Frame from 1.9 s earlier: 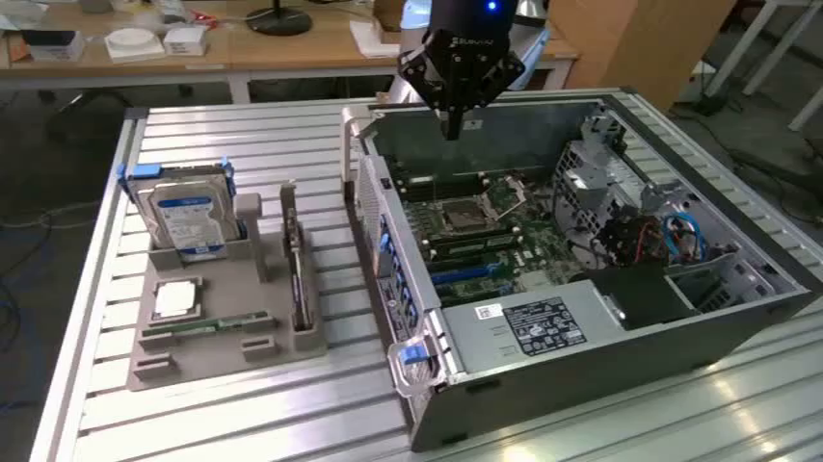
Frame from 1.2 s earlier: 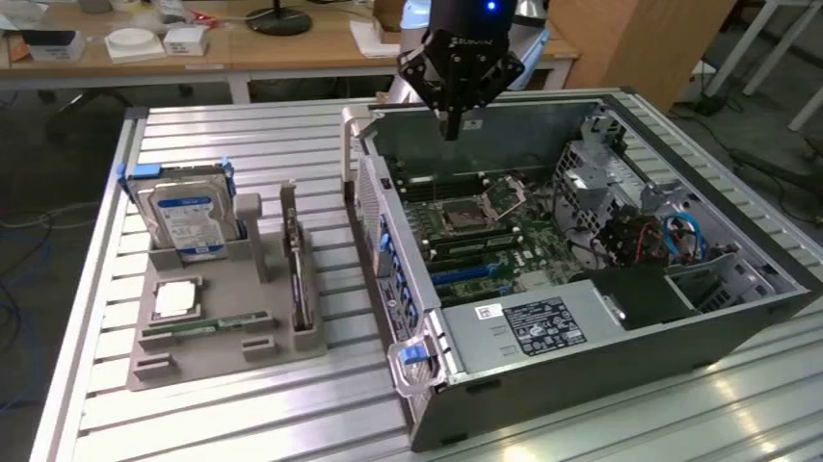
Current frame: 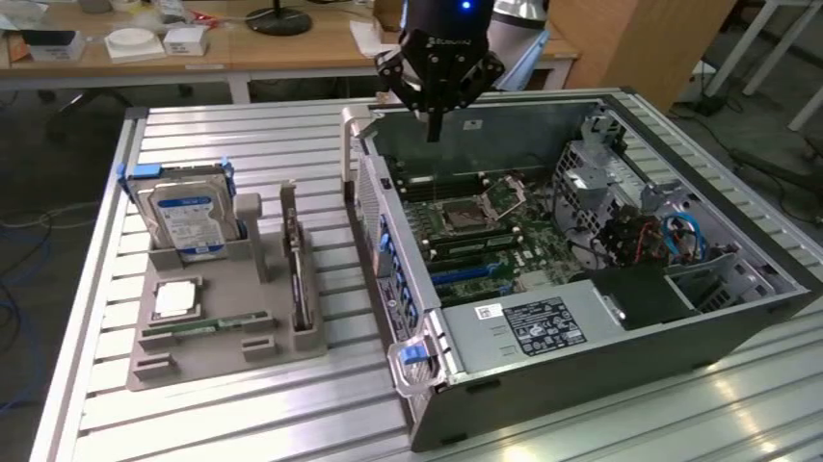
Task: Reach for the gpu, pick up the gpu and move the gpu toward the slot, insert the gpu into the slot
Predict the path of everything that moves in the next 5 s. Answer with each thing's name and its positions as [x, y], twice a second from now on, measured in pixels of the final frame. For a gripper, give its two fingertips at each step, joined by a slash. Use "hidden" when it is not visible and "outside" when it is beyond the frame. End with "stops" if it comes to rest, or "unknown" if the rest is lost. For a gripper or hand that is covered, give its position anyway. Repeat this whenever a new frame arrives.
gripper: [430, 138]/[429, 138] [419, 139]/[419, 139] [409, 140]/[409, 140] [399, 140]/[399, 140] [388, 141]/[388, 141] [378, 142]/[378, 142] [368, 143]/[368, 143] [356, 144]/[356, 144] [344, 145]/[344, 145] [332, 146]/[332, 146] [315, 148]/[315, 148]

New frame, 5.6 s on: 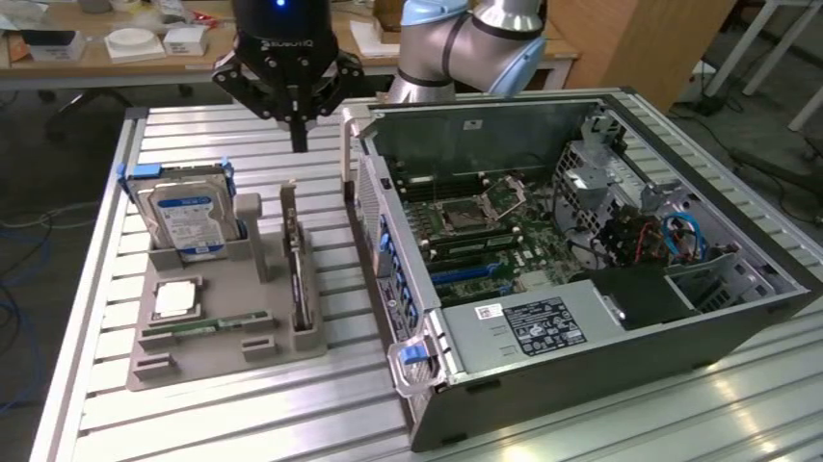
gripper: [300, 149]/[300, 149] [291, 150]/[290, 150] [288, 150]/[288, 150] [288, 150]/[288, 150] [288, 150]/[288, 150] [295, 150]/[282, 151] [304, 149]/[272, 151] [305, 149]/[271, 151] [310, 147]/[265, 150] [310, 148]/[265, 152] [311, 154]/[265, 159]

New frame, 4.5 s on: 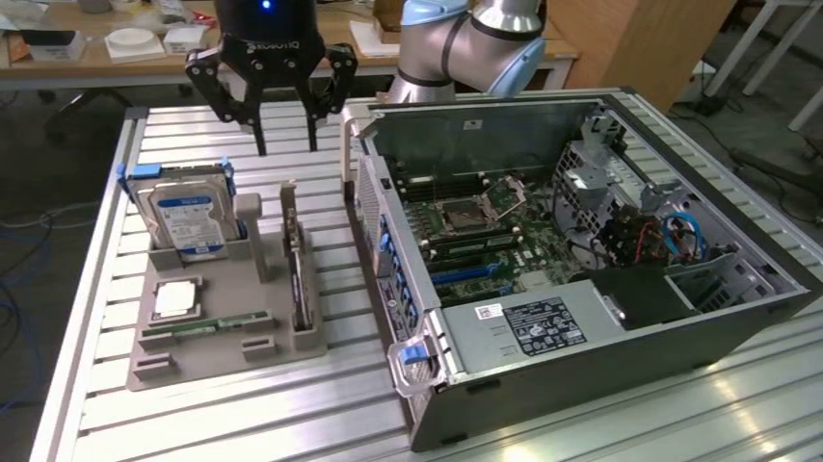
gripper: [310, 148]/[265, 152] [311, 154]/[265, 159] [312, 164]/[266, 168] [313, 174]/[267, 179] [310, 183]/[265, 188] [310, 192]/[266, 197] [312, 203]/[267, 209] [313, 213]/[269, 219] [314, 224]/[270, 230] [314, 231]/[271, 237] [316, 237]/[272, 243]

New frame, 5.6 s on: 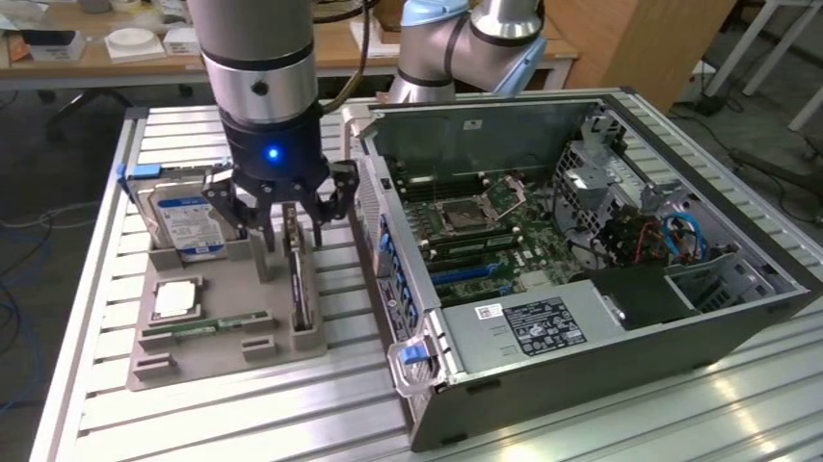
gripper: [317, 243]/[274, 247] [318, 248]/[276, 252] [319, 253]/[277, 257] [315, 259]/[274, 263] [314, 264]/[274, 268] [316, 268]/[276, 273] [318, 273]/[279, 277] [319, 277]/[280, 280] [319, 276]/[280, 280] stops

